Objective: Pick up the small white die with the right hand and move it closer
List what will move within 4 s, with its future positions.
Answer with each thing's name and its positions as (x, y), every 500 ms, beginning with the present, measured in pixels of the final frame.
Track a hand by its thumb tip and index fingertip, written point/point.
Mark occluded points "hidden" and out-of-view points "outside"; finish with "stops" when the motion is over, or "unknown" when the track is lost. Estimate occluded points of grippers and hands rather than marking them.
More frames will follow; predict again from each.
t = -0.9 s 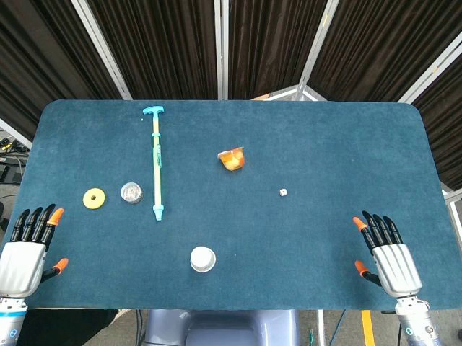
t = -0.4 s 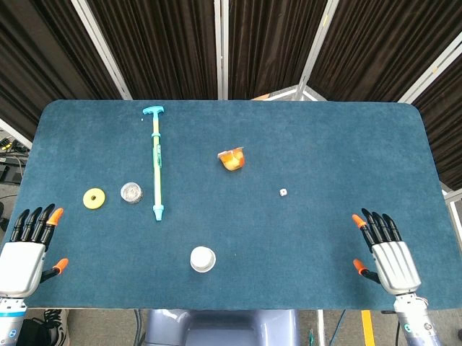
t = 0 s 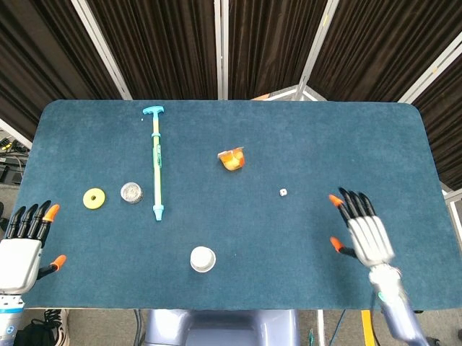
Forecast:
small white die: (283, 192) (283, 192) (283, 192) (283, 192) (282, 193) (279, 190) (297, 205) (272, 247) (244, 263)
left robot hand: (64, 257)/(57, 205) (61, 251)/(53, 200) (59, 248)/(49, 196) (60, 248)/(50, 196) (60, 248)/(50, 196) (59, 247)/(48, 195) (63, 251)/(53, 199) (64, 255)/(55, 203) (67, 259)/(59, 207)
right robot hand: (332, 239)/(330, 196) (288, 208)/(284, 178) (283, 200)/(281, 178) (284, 202)/(282, 186) (282, 199)/(281, 188) (279, 194)/(277, 185) (299, 209)/(297, 194) (318, 226)/(315, 195) (358, 248)/(360, 204)

